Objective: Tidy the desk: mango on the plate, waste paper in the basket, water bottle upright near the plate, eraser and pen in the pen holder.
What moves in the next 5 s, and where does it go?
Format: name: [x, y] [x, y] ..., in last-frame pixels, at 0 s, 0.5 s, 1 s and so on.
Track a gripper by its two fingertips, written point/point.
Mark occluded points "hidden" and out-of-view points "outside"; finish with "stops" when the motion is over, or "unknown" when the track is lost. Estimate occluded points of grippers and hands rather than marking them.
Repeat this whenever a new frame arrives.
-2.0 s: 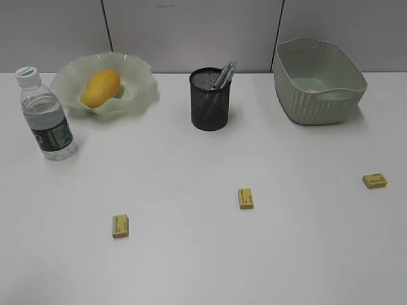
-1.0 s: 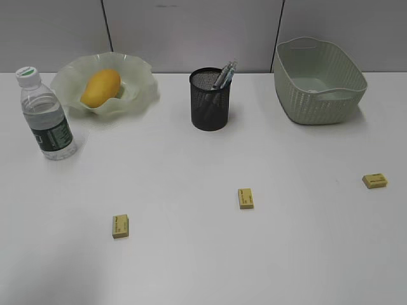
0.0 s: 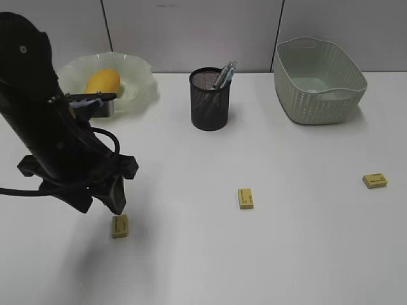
yellow eraser: [120, 226] [120, 226] [120, 226] [120, 226] [119, 224] [117, 207] [135, 148] [167, 55] [192, 55] hidden hidden
robot's left gripper: [89, 206]/[118, 208] [94, 210]/[123, 211] [104, 210]/[132, 212] [106, 221]/[134, 223] [108, 225]/[126, 227] [109, 225]/[122, 226] [130, 142]/[143, 143] [163, 50]/[175, 51] [196, 52]/[207, 52] [198, 61]/[208, 60] [201, 68]/[212, 67]

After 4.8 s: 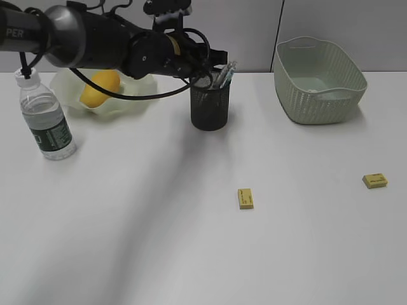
robot's left gripper: [201, 66]/[211, 65] [197, 67]/[217, 66] [179, 58]/[203, 57] [132, 87]/[159, 93] [95, 115]/[122, 124] [18, 163]/[49, 177] outside outside outside outside outside
robot's right gripper: outside outside outside outside outside outside outside outside [394, 227]/outside [367, 192]/[394, 181] [403, 176]/outside

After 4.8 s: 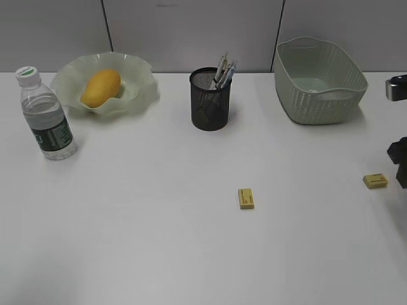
yellow eraser: [375, 181] [375, 181] [375, 181] [373, 170] [370, 154] [331, 127] [279, 97] [228, 66] hidden hidden hidden
robot's right gripper: [403, 182]/outside [377, 176]/outside [361, 179]/[389, 175] [363, 185]/[382, 181] [363, 172]/[380, 169] [303, 77]/[320, 73] [234, 26]/[251, 23] [202, 51]/[218, 48] [204, 69]/[219, 64] [200, 69]/[219, 63] [202, 63]/[225, 55]

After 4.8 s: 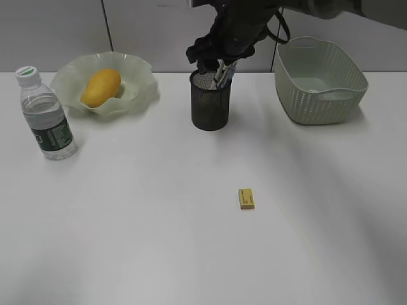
robot's left gripper: outside outside outside outside outside outside [16, 142]/[44, 151] [115, 98]/[147, 102] [207, 120]/[239, 124] [237, 138]/[267, 142] [245, 185]/[271, 192]
robot's right gripper: [201, 68]/[223, 61] [216, 60]/[241, 52] [250, 43]/[278, 34] [312, 93]/[343, 80] [387, 185]/outside outside outside outside outside outside outside

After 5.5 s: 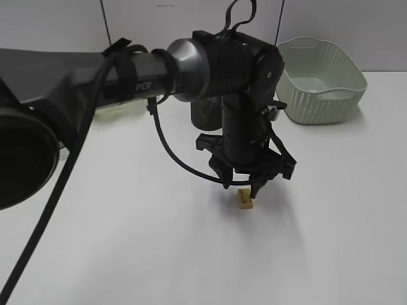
yellow eraser: [245, 198] [245, 198] [244, 197] [240, 188] [243, 102] [203, 50] [204, 56] [209, 69] hidden hidden hidden
robot's left gripper: [231, 184]/[254, 192] [234, 188]/[258, 194] [232, 197]/[252, 203] [235, 194]/[247, 197] [244, 85]/[256, 88] [195, 51]/[207, 51] [205, 60]/[216, 60] [207, 69]/[218, 69] [201, 72]/[220, 73] [198, 48]/[219, 50] outside

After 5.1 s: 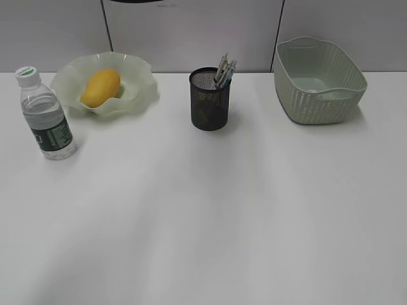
robot's left gripper: outside [145, 46]/[169, 52] [20, 115]/[47, 129] outside outside outside outside outside outside outside outside

